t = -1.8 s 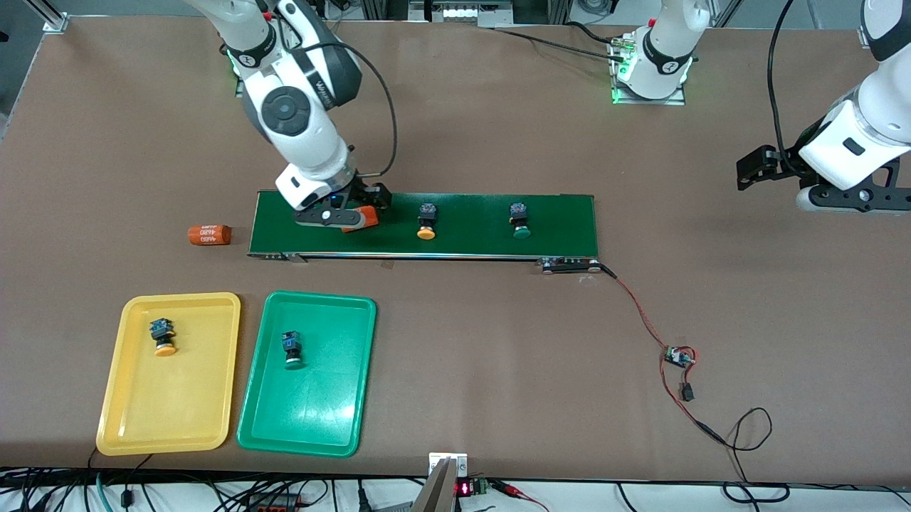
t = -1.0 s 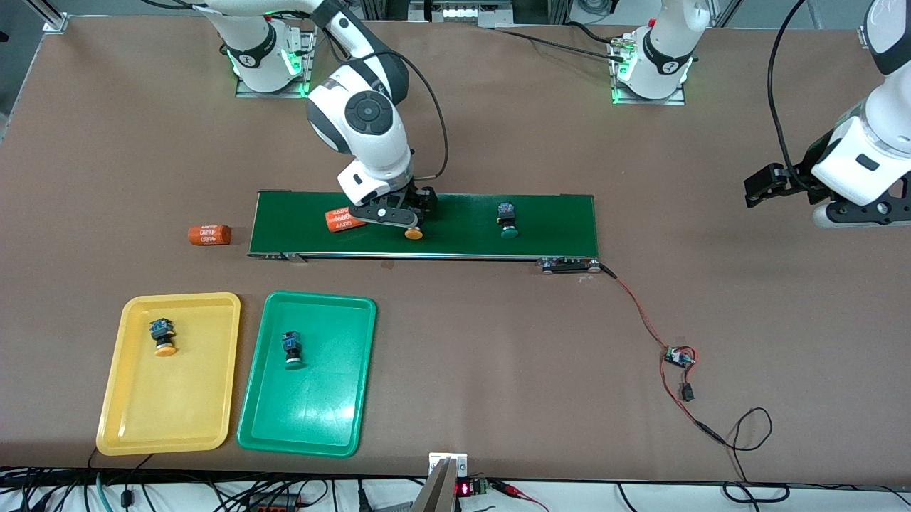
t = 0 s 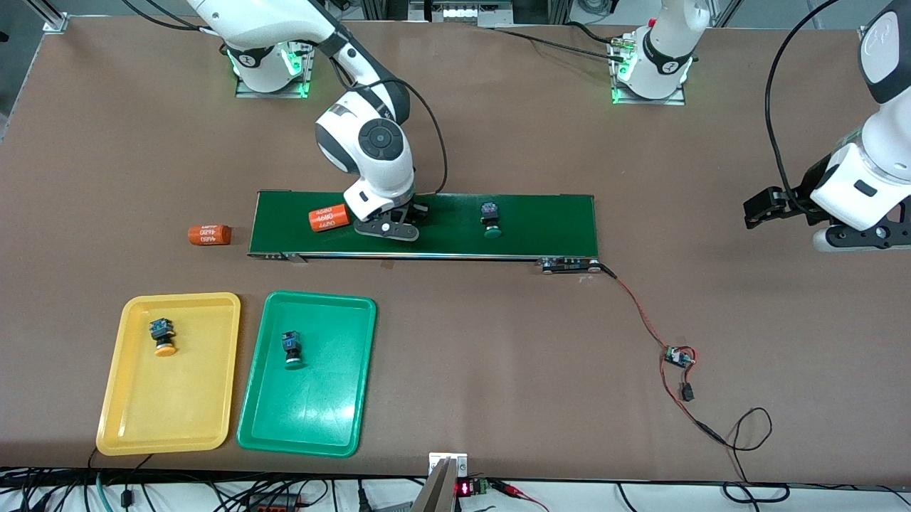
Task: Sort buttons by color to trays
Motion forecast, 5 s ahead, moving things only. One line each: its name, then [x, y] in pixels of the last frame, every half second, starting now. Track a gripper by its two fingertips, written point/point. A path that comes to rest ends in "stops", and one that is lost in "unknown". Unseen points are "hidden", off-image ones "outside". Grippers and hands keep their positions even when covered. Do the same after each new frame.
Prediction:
yellow push button: hidden hidden [208, 299] [195, 311] [175, 332] [179, 340] [193, 339] [201, 337] stops
green push button: [490, 219] [482, 219] [474, 219] [467, 219] [459, 219] [451, 219] [443, 219] [434, 219] [426, 219] [418, 218] [410, 218]
orange cylinder: [329, 218] [321, 218] [313, 218] [305, 217] [297, 216] [289, 216] [281, 216] [273, 216] [265, 216] [257, 216] [242, 228]
robot's right gripper: [390, 221]/[409, 224] [343, 251]/[361, 254] [247, 286]/[267, 287] [162, 302]/[182, 301] [154, 335]/[173, 334] [170, 340]/[189, 338] [178, 340]/[206, 337] [186, 341]/[217, 338] [204, 305]/[243, 302] [257, 251]/[298, 250] [323, 225]/[363, 222]

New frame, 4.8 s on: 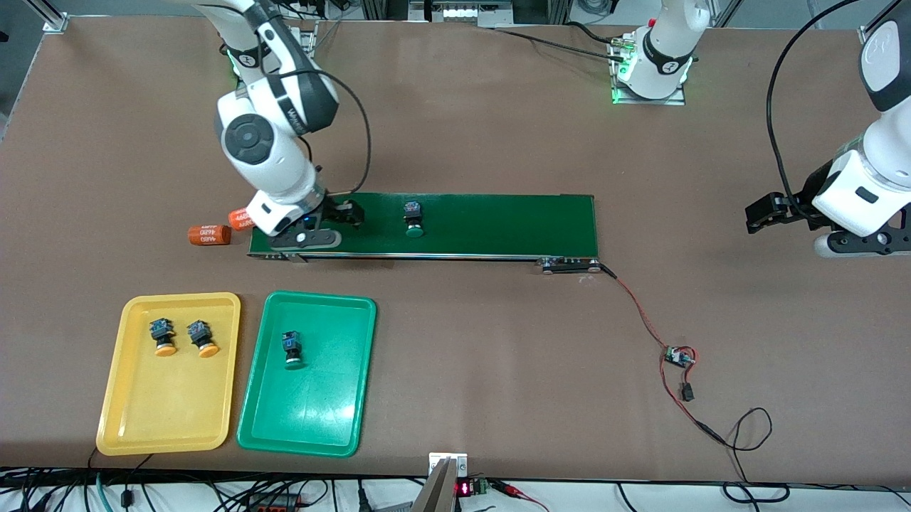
green push button: [413, 218] [405, 218] [397, 219] [390, 220] [383, 221] [376, 223] hidden hidden hidden hidden hidden
orange cylinder: [249, 216] [226, 254] [236, 268] [243, 275] [247, 278] [251, 281] hidden hidden hidden [252, 282] [252, 282]
robot's right gripper: [313, 230]/[353, 227] [341, 215]/[380, 212] [352, 207]/[390, 204] [357, 207]/[394, 205] [359, 209]/[396, 208] [368, 215]/[387, 214] [355, 228]/[372, 229] [301, 277]/[320, 276] [301, 325]/[320, 325] [323, 345]/[341, 344] [323, 350]/[341, 349]

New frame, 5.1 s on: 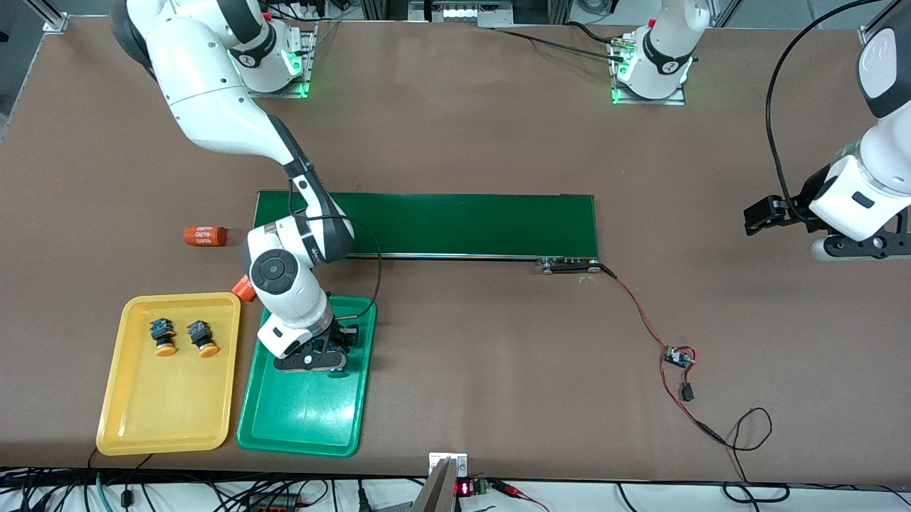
robot's right gripper: [323, 351]/[346, 350] [314, 352]/[354, 350] [268, 326]/[313, 327] [174, 291]/[225, 291] [85, 231]/[140, 235] [59, 193]/[115, 197] [60, 185]/[115, 190] [62, 183]/[117, 187] [64, 186]/[119, 190] [64, 190]/[118, 196] [64, 194]/[118, 199]

